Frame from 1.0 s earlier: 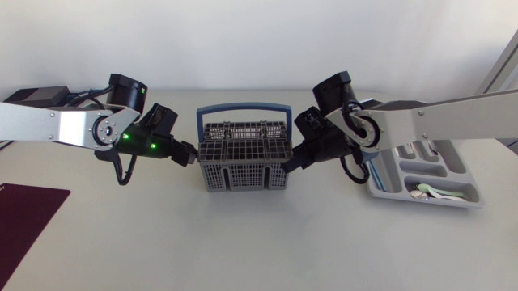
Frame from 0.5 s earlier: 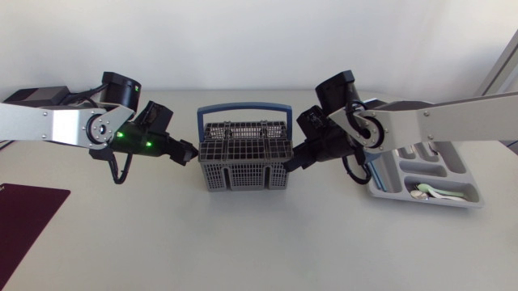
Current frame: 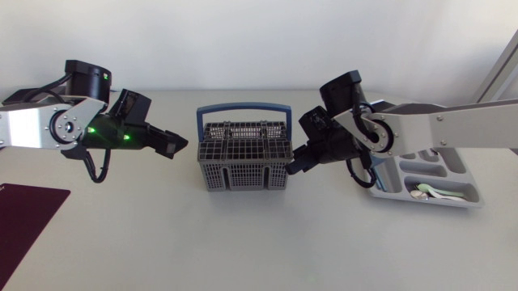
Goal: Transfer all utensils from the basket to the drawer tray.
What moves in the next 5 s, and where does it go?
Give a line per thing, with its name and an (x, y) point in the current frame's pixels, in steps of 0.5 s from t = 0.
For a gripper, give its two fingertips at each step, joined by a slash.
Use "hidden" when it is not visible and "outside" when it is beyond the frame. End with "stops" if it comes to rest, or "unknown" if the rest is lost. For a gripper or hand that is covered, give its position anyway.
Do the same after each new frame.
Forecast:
robot's left gripper: (165, 132)/(190, 142) (124, 111)/(156, 123) (73, 112)/(117, 124) (53, 145)/(100, 150) (64, 174)/(109, 178) stops
robot's right gripper: (295, 160)/(302, 156) (319, 147)/(347, 132) (380, 141)/(422, 126) (415, 152)/(468, 139) (411, 171)/(462, 167) (407, 180)/(453, 180) stops

